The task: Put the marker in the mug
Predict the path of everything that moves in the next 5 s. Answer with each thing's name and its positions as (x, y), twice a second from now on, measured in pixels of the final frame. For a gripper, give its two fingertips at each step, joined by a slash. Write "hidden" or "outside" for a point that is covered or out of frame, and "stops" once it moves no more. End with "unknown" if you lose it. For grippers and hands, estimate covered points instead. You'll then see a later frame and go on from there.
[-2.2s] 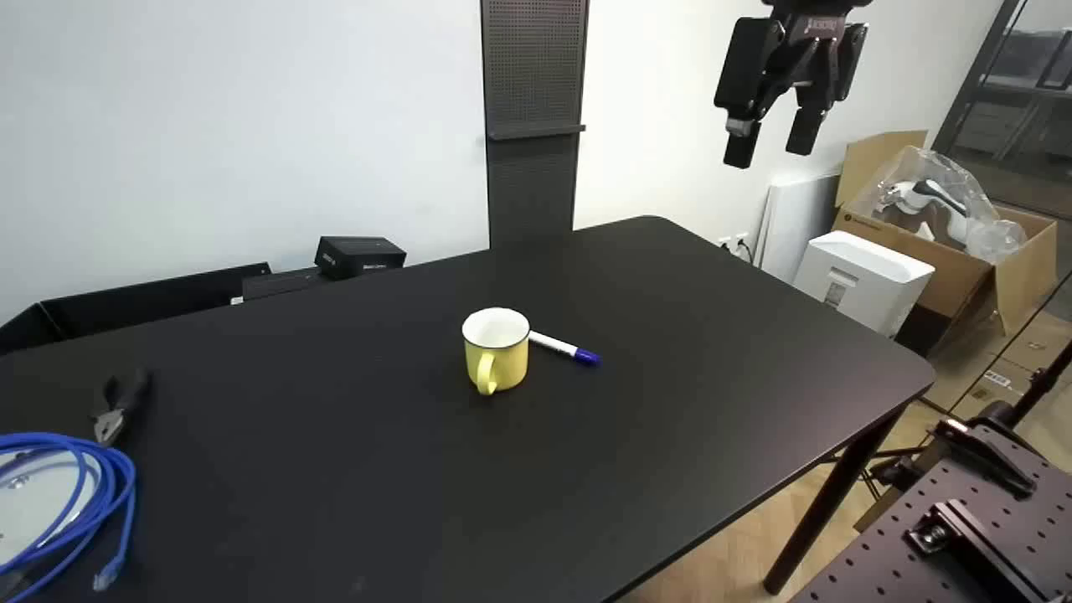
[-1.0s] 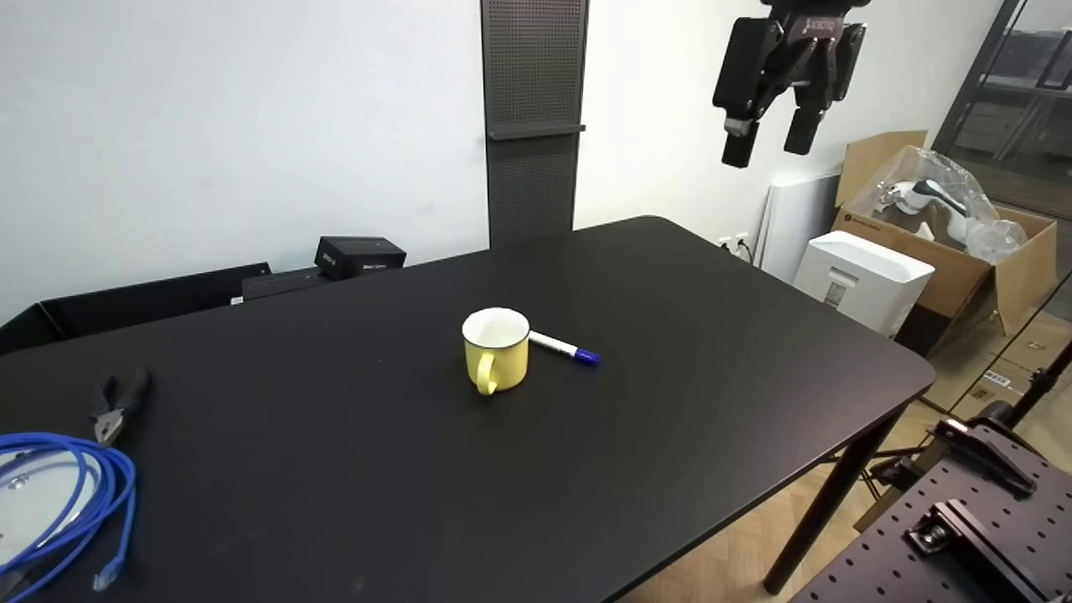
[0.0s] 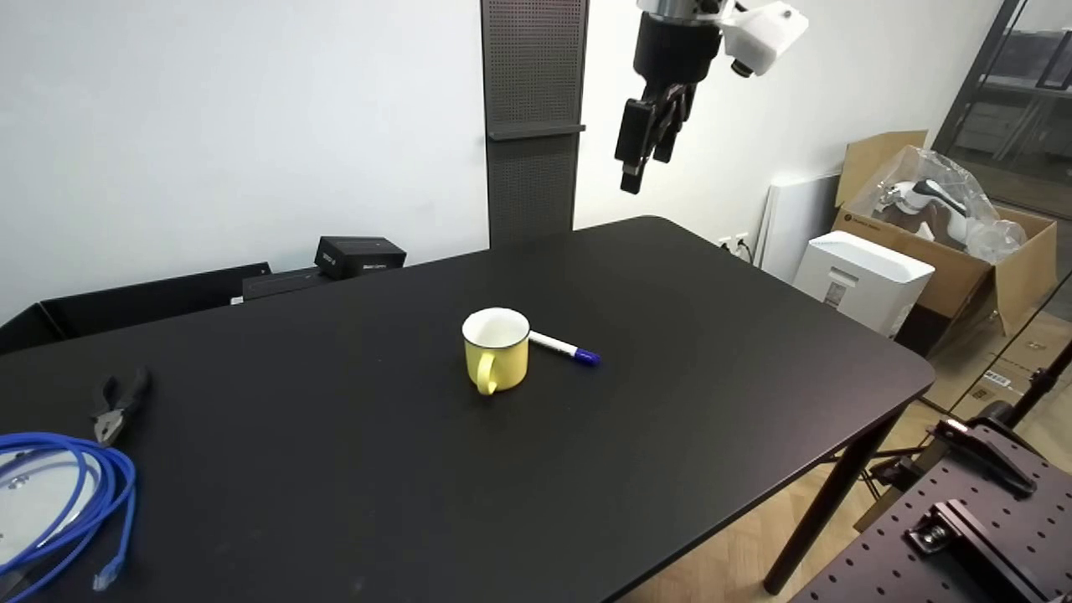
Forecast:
gripper: (660, 159)/(631, 188) (641, 180)/(616, 210) (618, 211)/(589, 239) (596, 268)/(566, 297) (594, 302)/(566, 333) (594, 317)/(568, 350) (596, 326)/(571, 360) (598, 345)/(579, 372) (591, 352)/(585, 361) (590, 347)/(586, 352) (593, 331)/(576, 354)

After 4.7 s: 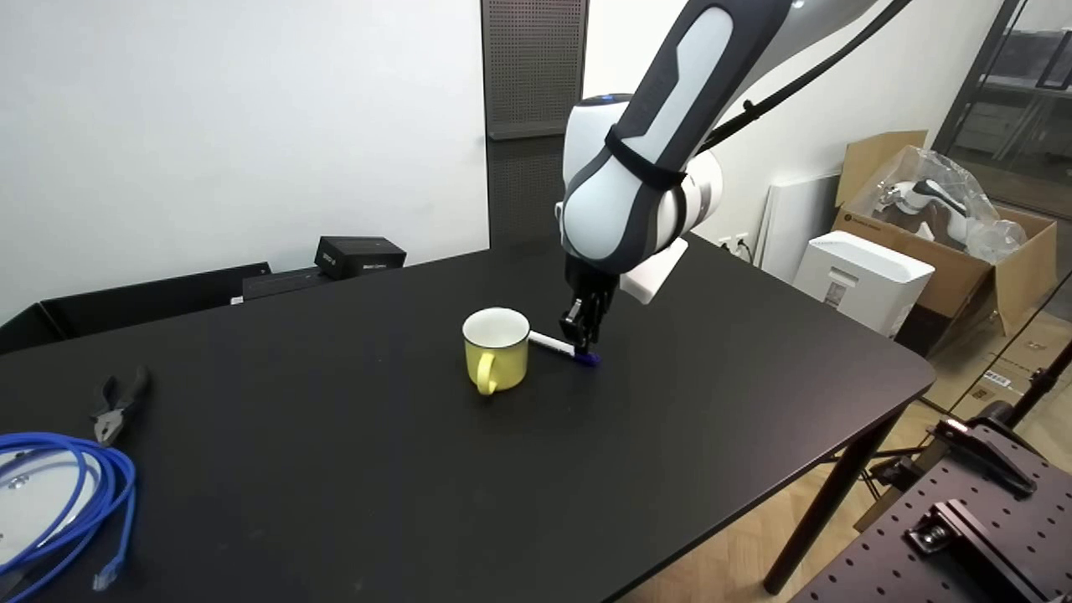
white marker with blue cap: (563, 347) (563, 347) (563, 347) (563, 347) (563, 344) (564, 329) (566, 291) (568, 254) (566, 246) (560, 264) (554, 282)
gripper: (591, 340)/(582, 352) (596, 327)/(575, 355) (601, 327)/(575, 359) (597, 340)/(578, 365) (588, 351)/(582, 359) (584, 338)/(579, 345) (595, 274)/(590, 281) (606, 232)/(602, 241) (595, 249)/(591, 258) (596, 264)/(592, 272) (589, 275)/(585, 283)

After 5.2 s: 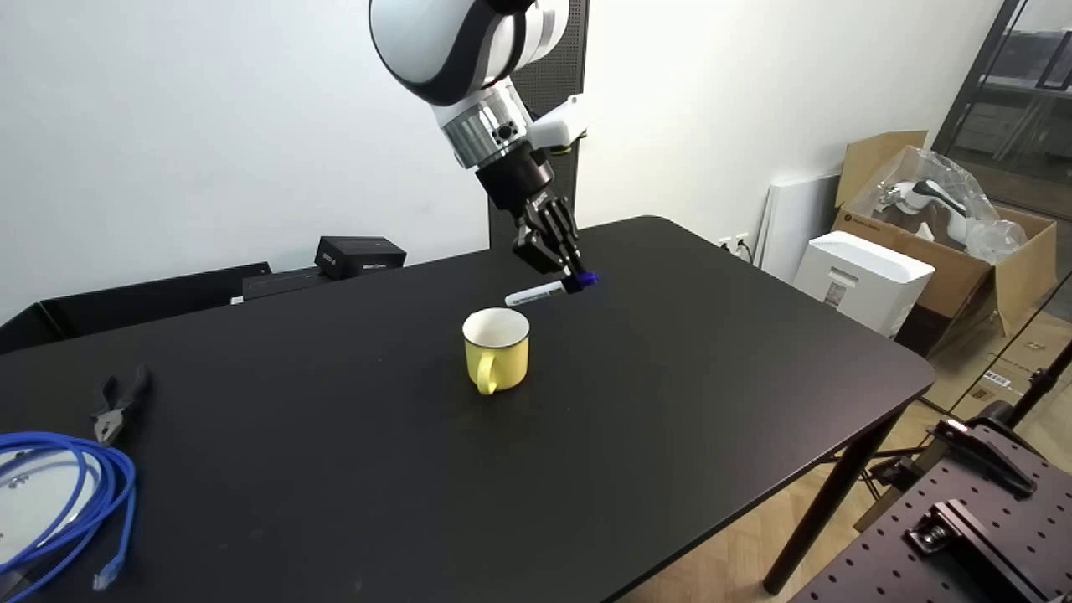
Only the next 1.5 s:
white marker with blue cap: (551, 290) (539, 295) (527, 301) (512, 330)
gripper: (580, 283)/(576, 291) (560, 287)/(555, 295) (554, 293)/(550, 302) (549, 288)/(533, 313)

